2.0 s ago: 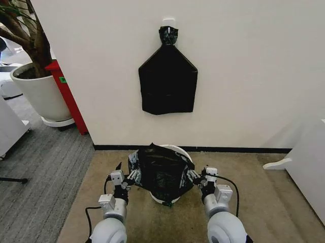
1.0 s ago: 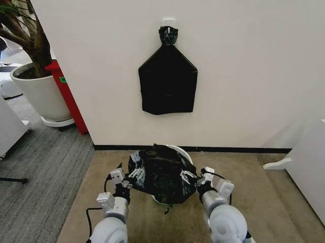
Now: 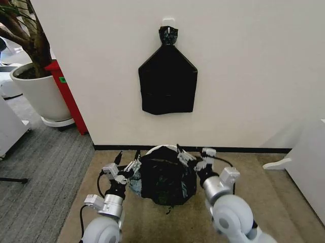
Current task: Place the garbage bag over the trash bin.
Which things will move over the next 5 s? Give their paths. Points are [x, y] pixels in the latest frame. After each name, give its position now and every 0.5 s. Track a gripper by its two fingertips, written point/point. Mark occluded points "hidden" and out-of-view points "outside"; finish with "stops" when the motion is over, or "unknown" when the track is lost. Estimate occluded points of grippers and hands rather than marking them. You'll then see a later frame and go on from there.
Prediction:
black garbage bag: [164, 176] [163, 177] [163, 177] [163, 177] [163, 177] [163, 177] [161, 179] [160, 177] [161, 176] [154, 171] [154, 180]
white trash bin: [168, 174] [168, 174] [168, 174] [168, 174] [168, 174] [168, 174] [166, 171] [169, 166] [178, 165] [174, 161] [173, 170]
robot's left gripper: [122, 153]/[138, 149] [101, 149]/[121, 143] [78, 155]/[101, 146] [73, 154]/[96, 145] [79, 157]/[101, 147] [81, 157]/[103, 148] [82, 157]/[104, 148] [83, 158]/[104, 148] [86, 157]/[108, 147] [88, 156]/[110, 147] [91, 158]/[112, 149]
robot's right gripper: [197, 148]/[179, 145] [181, 121]/[164, 128] [169, 121]/[164, 137] [160, 135]/[159, 151] [166, 139]/[166, 153] [166, 145]/[166, 152] [166, 151]/[166, 152] [174, 147]/[174, 147] [193, 153]/[193, 153] [191, 152]/[191, 152] [191, 165]/[191, 165]

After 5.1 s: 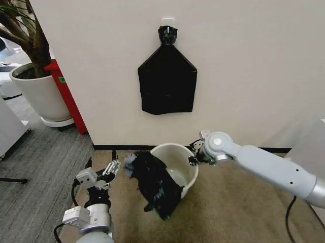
black garbage bag: [154, 182] [150, 173] [153, 171] [150, 170] [149, 166] stops
white trash bin: [174, 172] [170, 168] [172, 170] [169, 169] stops
robot's left gripper: [91, 159]/[112, 150] [93, 160]/[114, 152] [93, 161]/[115, 152] [101, 162]/[122, 154] [106, 162]/[126, 155] [120, 152]/[136, 146] [122, 151]/[137, 145] [129, 158]/[143, 152] [127, 161]/[137, 157] [136, 156]/[146, 152] [135, 161]/[145, 157]
robot's right gripper: [190, 163]/[190, 163] [188, 166]/[188, 166] [192, 176]/[192, 176] [189, 168]/[183, 168] [197, 148]/[181, 146] [194, 119]/[174, 123] [189, 127]/[174, 131] [191, 129]/[171, 134] [189, 130]/[169, 136] stops

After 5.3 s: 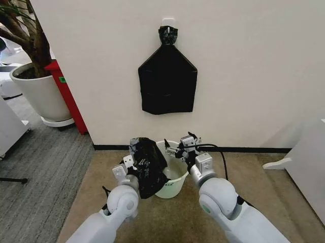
black garbage bag: [148, 167] [148, 167] [148, 167] [148, 167] [149, 166] [150, 165] [151, 164] [152, 162] [152, 161] [155, 163] [154, 166]
robot's left gripper: [136, 161]/[146, 157] [135, 159]/[145, 155] [126, 163]/[137, 159] [127, 163]/[137, 158] [128, 163]/[139, 158] [131, 161]/[141, 157] [137, 158]/[148, 155] [136, 159]/[146, 155] [138, 158]/[148, 155] [146, 158]/[154, 155] [139, 165]/[150, 162]
robot's right gripper: [187, 132]/[167, 139] [164, 139]/[144, 143] [158, 143]/[139, 150] [159, 149]/[148, 154] [155, 151]/[153, 152] [165, 148]/[165, 148] [164, 148]/[164, 148] [170, 145]/[170, 145] [169, 146]/[169, 146] stops

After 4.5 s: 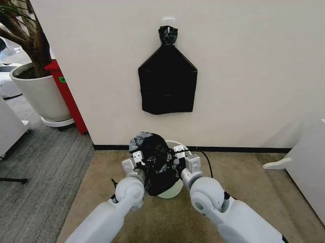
black garbage bag: [155, 163] [154, 166] [156, 167] [156, 168] [155, 170] [154, 170] [155, 168] [156, 168] [154, 168] stops
robot's left gripper: [146, 158]/[154, 155] [139, 165]/[150, 162] [141, 165]/[158, 162] [139, 171]/[151, 169] [145, 169]/[147, 169] [147, 169]/[147, 169] [140, 161]/[140, 161] [140, 169]/[140, 169] [138, 166]/[138, 166] [138, 167]/[138, 167] [138, 169]/[139, 168]
robot's right gripper: [167, 148]/[167, 148] [167, 148]/[167, 148] [166, 150]/[166, 150] [166, 149]/[166, 149] [165, 150]/[165, 150] [165, 149]/[165, 149] [177, 142]/[177, 142] [192, 141]/[192, 141] [171, 147]/[164, 152] [170, 146]/[156, 159] [167, 150]/[158, 158]

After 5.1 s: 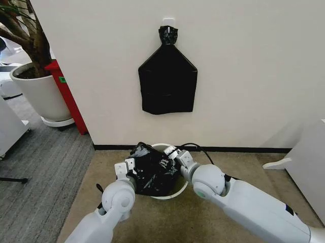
black garbage bag: [154, 170] [153, 169] [155, 171] [159, 171] [162, 171] [160, 169] [154, 161] [150, 154] [146, 148] [144, 143] [146, 146]
white trash bin: [162, 171] [161, 170] [162, 173] [164, 177] [165, 182] [164, 178] [157, 168] [152, 161] [148, 155] [145, 150] [147, 150]
robot's left gripper: [139, 168]/[139, 168] [138, 167]/[138, 167] [138, 170]/[138, 170] [138, 174]/[139, 174] [140, 175]/[140, 175] [139, 174]/[139, 174] [133, 169]/[133, 169] [127, 158]/[127, 158] [123, 152]/[123, 152] [120, 153]/[120, 153] [125, 158]/[125, 158]
robot's right gripper: [166, 150]/[158, 157] [161, 155]/[161, 155] [165, 146]/[165, 146] [169, 141]/[169, 141] [178, 142]/[178, 142] [180, 142]/[176, 144] [183, 131]/[169, 136] [181, 137]/[161, 137] [173, 138]/[153, 139] [185, 141]/[166, 143] [192, 145]/[173, 146]

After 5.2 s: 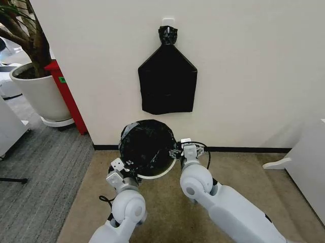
black garbage bag: [147, 147] [147, 151] [149, 153] [151, 154] [152, 154] [151, 154] [150, 154] [148, 152] [148, 151] [148, 153] [151, 158]
white trash bin: [148, 151] [148, 155] [150, 156] [151, 157] [152, 157] [150, 156] [147, 155] [145, 152] [146, 150] [150, 148] [155, 148]
robot's left gripper: [125, 159]/[125, 159] [125, 163]/[125, 163] [123, 162]/[123, 162] [128, 162]/[128, 162] [127, 163]/[127, 163] [124, 164]/[124, 164] [124, 162]/[124, 162] [121, 160]/[121, 160] [123, 158]/[123, 158] [131, 161]/[131, 161] [136, 166]/[136, 166]
robot's right gripper: [194, 144]/[175, 146] [193, 140]/[174, 142] [195, 141]/[176, 143] [204, 150]/[185, 152] [201, 158]/[182, 161] [211, 143]/[191, 144] [208, 142]/[188, 143] [196, 155]/[176, 152] [197, 169]/[178, 167] [196, 176]/[176, 176] [201, 172]/[182, 172]

